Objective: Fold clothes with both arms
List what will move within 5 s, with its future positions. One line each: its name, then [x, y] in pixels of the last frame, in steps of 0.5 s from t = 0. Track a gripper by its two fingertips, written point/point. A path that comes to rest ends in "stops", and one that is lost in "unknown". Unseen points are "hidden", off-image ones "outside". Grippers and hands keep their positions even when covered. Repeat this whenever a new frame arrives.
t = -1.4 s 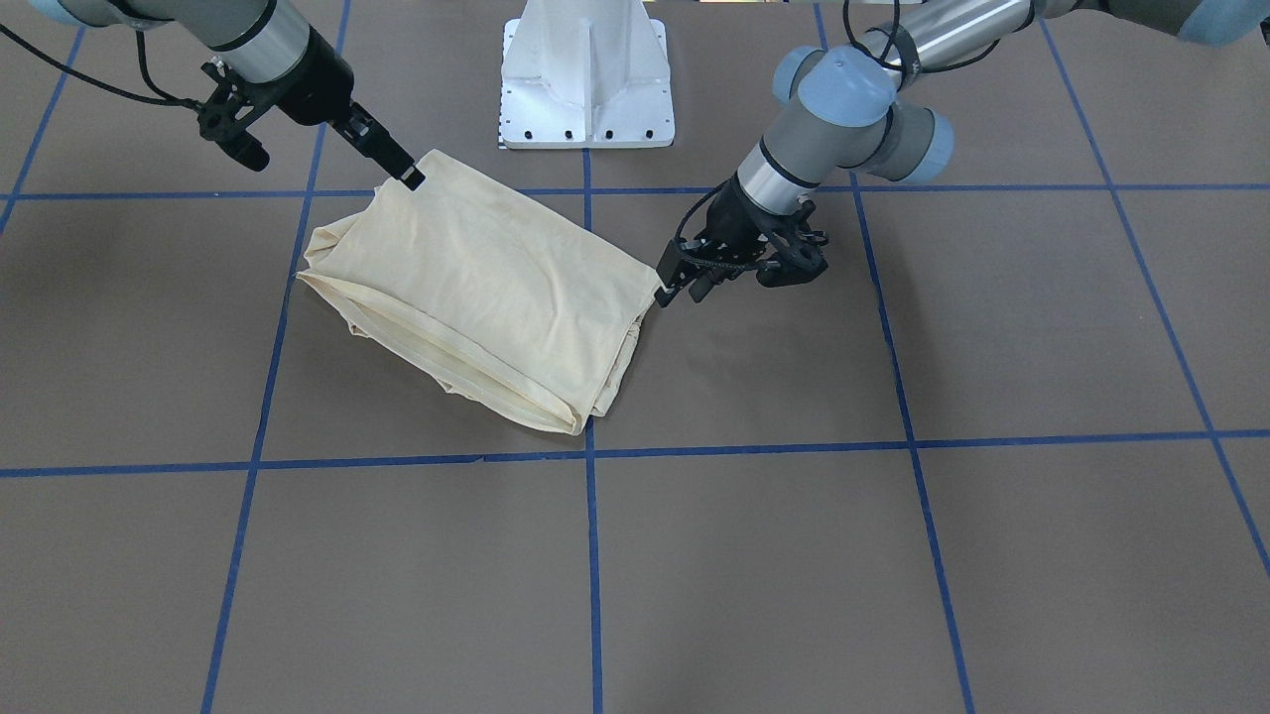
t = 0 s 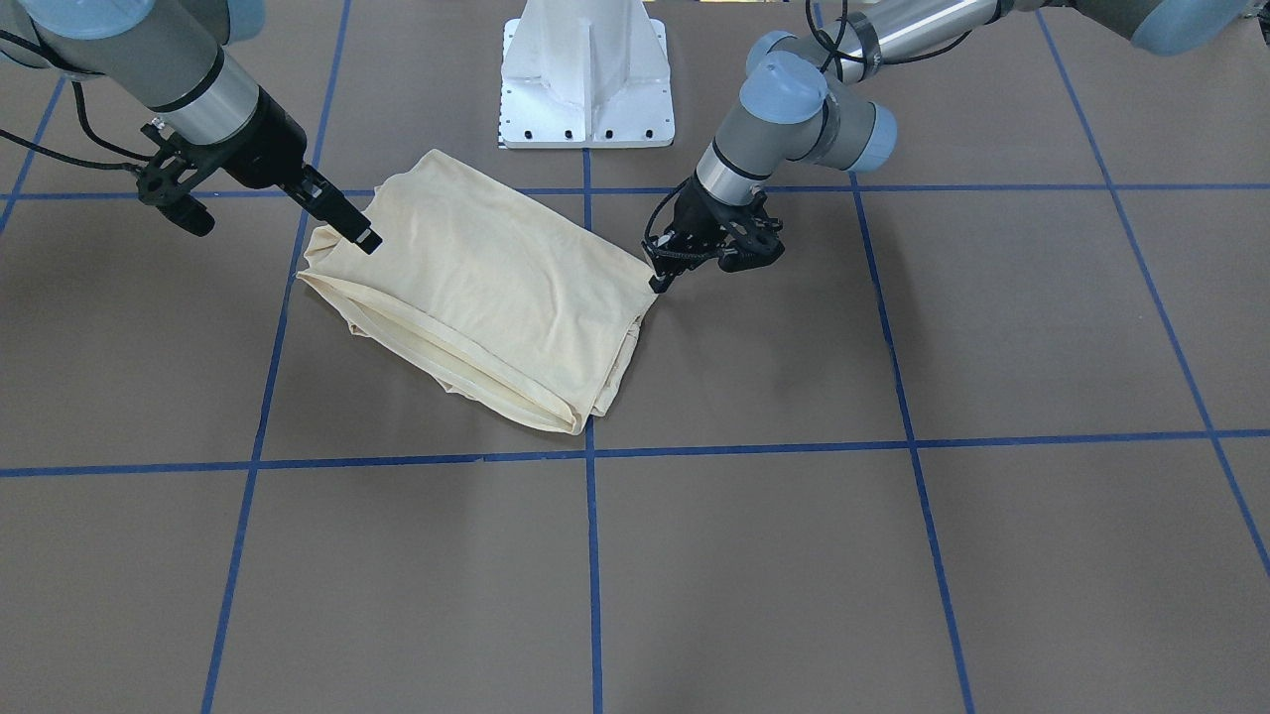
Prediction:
cream shirt: [490, 290] [537, 336] [583, 382] [607, 407] stops
robot's left gripper: [659, 291]/[650, 292] [689, 368]/[688, 368] [738, 521]/[736, 522] [806, 522]/[770, 529] [849, 477]/[815, 481] [854, 462]/[820, 465] [857, 461]/[822, 465] [856, 461]/[822, 466] [855, 461]/[821, 466] [846, 454]/[814, 460] [773, 356]/[749, 364]
robot's right gripper: [375, 247]/[332, 212] [381, 245]/[338, 211] [434, 250]/[387, 222] [496, 245]/[457, 215] [538, 257]/[515, 220] [545, 269]/[524, 233] [537, 279]/[517, 242] [537, 280]/[518, 246] [532, 270]/[527, 260] [529, 256]/[528, 254] [522, 253]/[520, 251]

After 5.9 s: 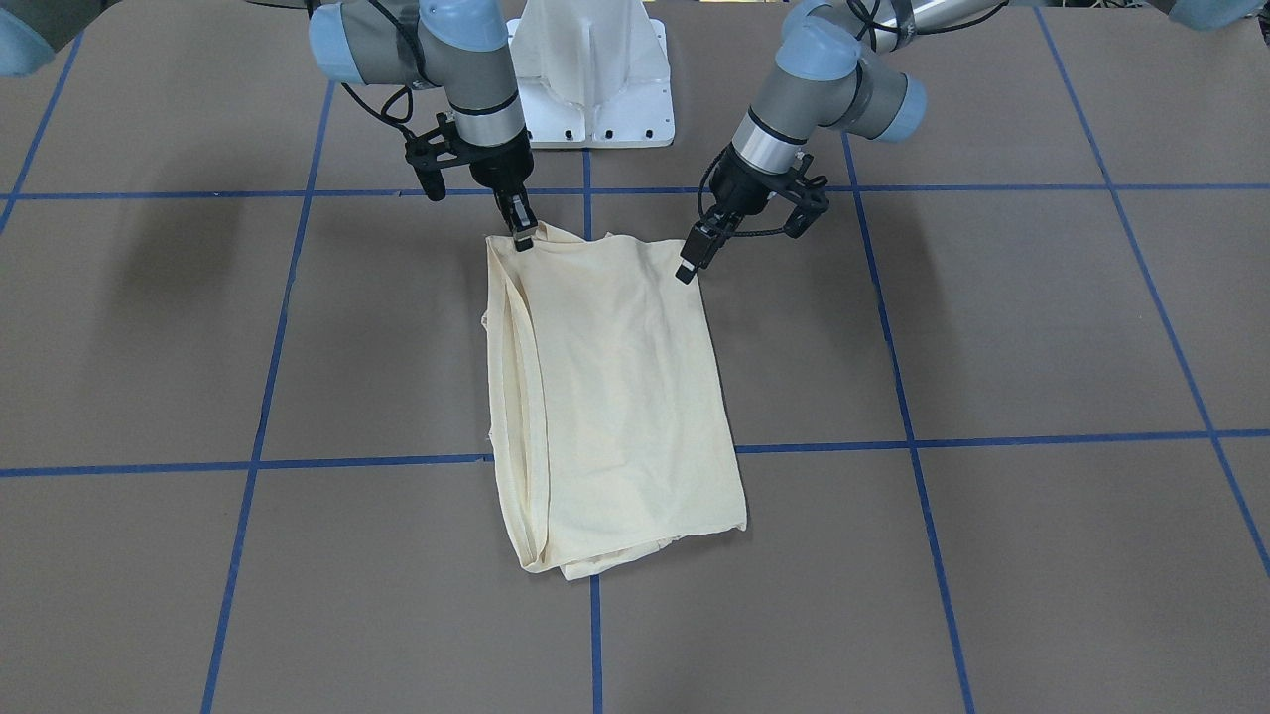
cream shirt: [607, 403] [607, 403] [607, 396] [608, 375] [609, 353] [609, 336] [614, 349] [621, 374] [628, 400] [631, 411] [631, 411]
robot's left gripper: [697, 268]/[680, 281] [692, 248]/[675, 262] [687, 241]/[671, 254] [678, 249]/[678, 250] [688, 199]/[688, 199] [691, 158]/[690, 158] [712, 279]/[712, 279] [758, 385]/[757, 385] [758, 437]/[756, 438] [806, 469]/[783, 489] [858, 462]/[811, 481]
robot's right gripper: [524, 249]/[523, 247] [524, 248]/[523, 246] [524, 249]/[523, 247] [521, 250]/[520, 248] [509, 230]/[508, 228] [503, 195]/[502, 193] [517, 298]/[516, 296] [551, 407]/[550, 404] [556, 463]/[555, 460] [541, 553]/[522, 515] [446, 594]/[403, 529]

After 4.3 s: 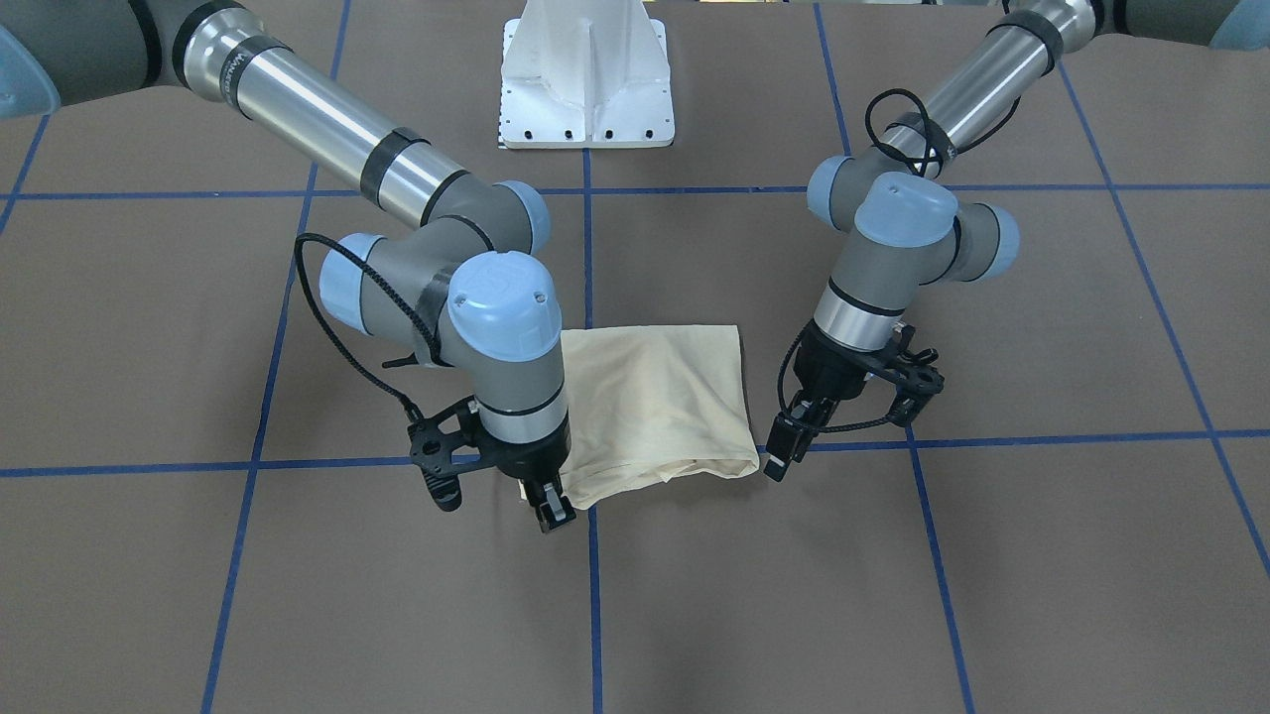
robot's left gripper: [787, 465]/[775, 476] [834, 471]/[799, 492] [944, 442]/[882, 442] [1170, 420]/[1088, 395] outside outside outside stops
robot's right gripper: [548, 525]/[537, 502] [498, 590]/[459, 524] [276, 589]/[223, 536] outside outside outside outside outside outside outside outside

